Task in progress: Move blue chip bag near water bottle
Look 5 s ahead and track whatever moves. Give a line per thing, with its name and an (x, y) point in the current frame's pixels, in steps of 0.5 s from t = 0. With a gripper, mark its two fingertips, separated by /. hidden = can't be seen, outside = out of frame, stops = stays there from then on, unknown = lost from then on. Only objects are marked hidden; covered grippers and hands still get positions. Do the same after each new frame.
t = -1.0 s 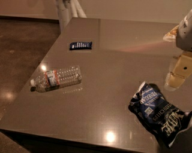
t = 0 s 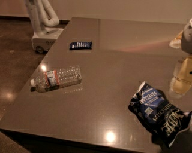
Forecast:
blue chip bag: (159, 113) (159, 113) (159, 113) (159, 113) (159, 113) (159, 113) (158, 111) (152, 105) (139, 95) (121, 91) (109, 87)
robot gripper: (175, 96)/(171, 45) (172, 105)/(173, 55) (167, 113)/(171, 64) (161, 120)/(167, 73) (155, 129)/(161, 84) (154, 127)/(159, 94) (154, 121)/(157, 108) (149, 112)/(151, 105) (136, 100)/(139, 95) (120, 96)/(122, 90) (108, 91)/(110, 86)

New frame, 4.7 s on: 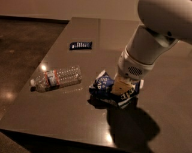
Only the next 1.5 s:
blue chip bag: (116, 90) (105, 86) (100, 84) (100, 86)
robot gripper: (114, 94)/(116, 89) (104, 90)/(106, 84) (99, 88)/(101, 82) (98, 95)/(101, 78)

